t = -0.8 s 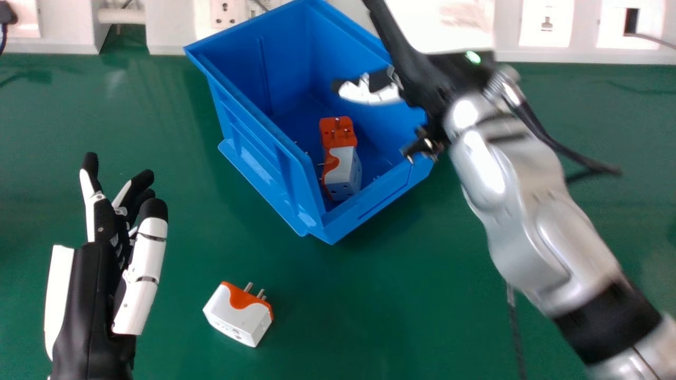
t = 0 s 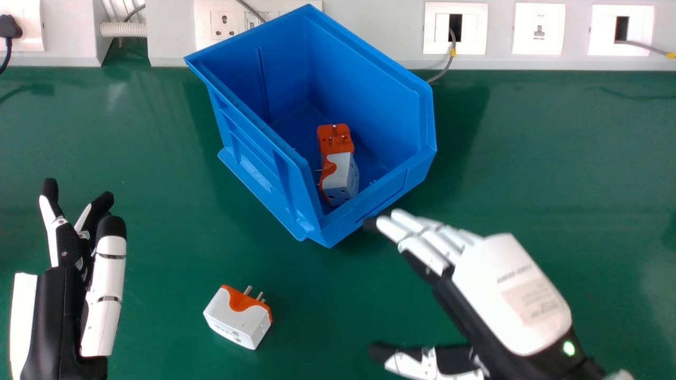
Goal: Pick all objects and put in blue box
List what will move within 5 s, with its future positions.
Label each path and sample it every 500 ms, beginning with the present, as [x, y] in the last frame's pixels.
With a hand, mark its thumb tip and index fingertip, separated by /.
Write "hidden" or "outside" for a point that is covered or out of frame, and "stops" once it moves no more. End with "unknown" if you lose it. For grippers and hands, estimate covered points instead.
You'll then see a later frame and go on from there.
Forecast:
white and orange plug adapter: [239, 316] [239, 316] [239, 316] [239, 316] [239, 316] [239, 316] [241, 316] [244, 316] [251, 313] [257, 310] [240, 325]
left robot hand: [112, 222]/[50, 185] [115, 221]/[49, 183] [116, 218]/[50, 180] [110, 220]/[46, 183] [105, 222]/[43, 186] [103, 222]/[42, 187] [105, 222]/[44, 188] [107, 224]/[47, 190] [103, 228]/[38, 194] [100, 230]/[30, 195] [100, 220]/[29, 184]
right robot hand: [375, 351]/[368, 224] [361, 379]/[326, 262] [301, 379]/[220, 282] [284, 375]/[197, 293] [268, 369]/[174, 305] [276, 360]/[179, 307] [290, 347]/[193, 306] [297, 334]/[200, 308] [290, 336]/[209, 303] [284, 338]/[217, 297] [266, 358]/[200, 310]

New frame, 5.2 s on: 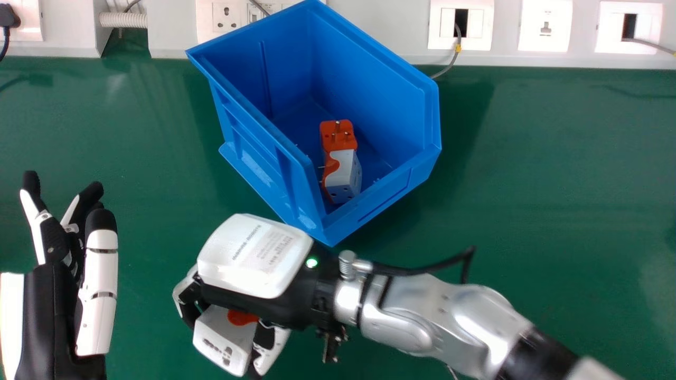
white and orange plug adapter: [229, 336] [305, 305] [400, 232] [390, 152] [331, 108] [330, 101] [320, 125] [311, 125] [299, 121] [287, 118] [284, 117]
left robot hand: [101, 215]/[31, 177] [98, 211]/[33, 173] [102, 210]/[38, 174] [109, 209]/[45, 172] [108, 221]/[45, 185] [92, 237]/[31, 201] [93, 234]/[32, 197] [95, 231]/[33, 193] [102, 223]/[40, 185] [109, 216]/[47, 177] [119, 214]/[56, 175]
right robot hand: [255, 373]/[189, 321] [320, 348]/[270, 280] [402, 275]/[374, 206] [388, 192]/[369, 120] [331, 147]/[309, 77] [331, 139]/[308, 69] [319, 159]/[299, 93] [315, 166]/[297, 103] [320, 137]/[298, 57] [324, 109]/[299, 11] [365, 168]/[369, 61]

